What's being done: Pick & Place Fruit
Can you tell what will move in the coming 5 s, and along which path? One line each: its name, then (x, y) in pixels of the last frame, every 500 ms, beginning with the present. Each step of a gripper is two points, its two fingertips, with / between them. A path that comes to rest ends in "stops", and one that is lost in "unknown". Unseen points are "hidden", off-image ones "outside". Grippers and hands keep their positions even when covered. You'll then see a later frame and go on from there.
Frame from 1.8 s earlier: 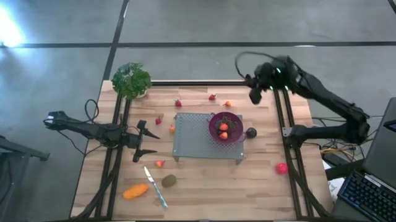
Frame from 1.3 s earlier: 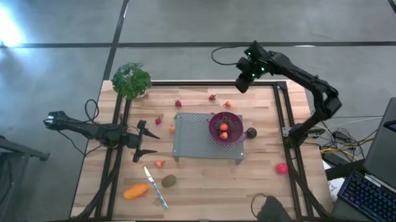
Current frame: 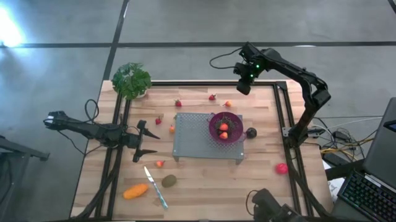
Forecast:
robot's right gripper: (237, 89)/(238, 86) (235, 87)/(237, 82) (233, 92)/(234, 88) (232, 93)/(232, 89) (228, 93)/(228, 89) (231, 101)/(231, 97) (231, 105)/(231, 101) (227, 102)/(227, 97) (228, 108)/(227, 103) (229, 108)/(229, 103) (231, 102)/(231, 96)

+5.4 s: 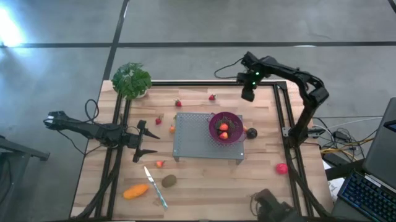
robot's right gripper: (241, 97)/(242, 93) (254, 97)/(256, 93) (256, 114)/(258, 109) (259, 122)/(261, 116) (257, 125)/(262, 118) (255, 123)/(261, 118) (250, 120)/(257, 113) (255, 133)/(258, 124) (258, 146)/(260, 137) (255, 143)/(258, 132) (253, 141)/(256, 129)

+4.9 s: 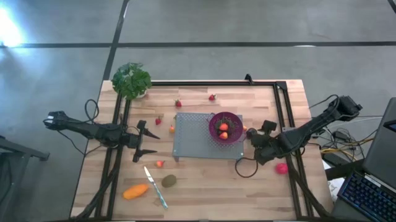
dark avocado: (251, 133) (251, 133) hidden hidden hidden hidden hidden (234, 130) (225, 120) stops
robot's right gripper: (253, 142)/(257, 130) (249, 138)/(253, 127) (251, 139)/(254, 126) (251, 140)/(254, 131) (254, 145)/(257, 136) (256, 152)/(257, 143) (254, 153)/(253, 142) (234, 139)/(233, 127) (224, 122)/(226, 111) (225, 126)/(227, 115) (225, 128)/(227, 117)

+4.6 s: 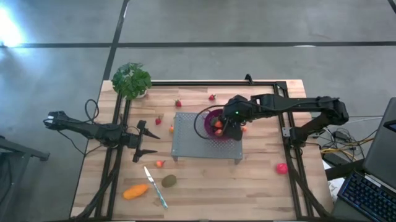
robot's right gripper: (225, 126)/(227, 115) (225, 129)/(227, 118) (225, 130)/(227, 115) (253, 109)/(258, 98) (262, 108)/(270, 104) (266, 109)/(276, 108) (257, 107)/(265, 104) (255, 112)/(260, 106) (251, 120)/(253, 113) (248, 126)/(249, 118) (246, 131)/(247, 122)

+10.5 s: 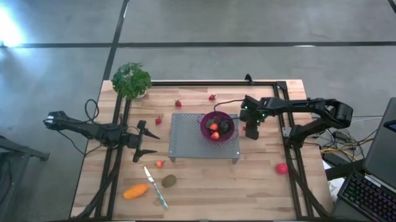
orange-red strawberry: (246, 128) (245, 119) (242, 100) (226, 123) (222, 129) (223, 135) stops
robot's right gripper: (245, 130)/(245, 127) (244, 121)/(245, 118) (241, 104)/(241, 99) (227, 125)/(226, 120) (221, 132)/(220, 127) (224, 136)/(222, 129) (229, 113)/(229, 106) (239, 89)/(241, 86) (236, 82)/(238, 80) (219, 86)/(220, 83) (212, 93)/(213, 88)

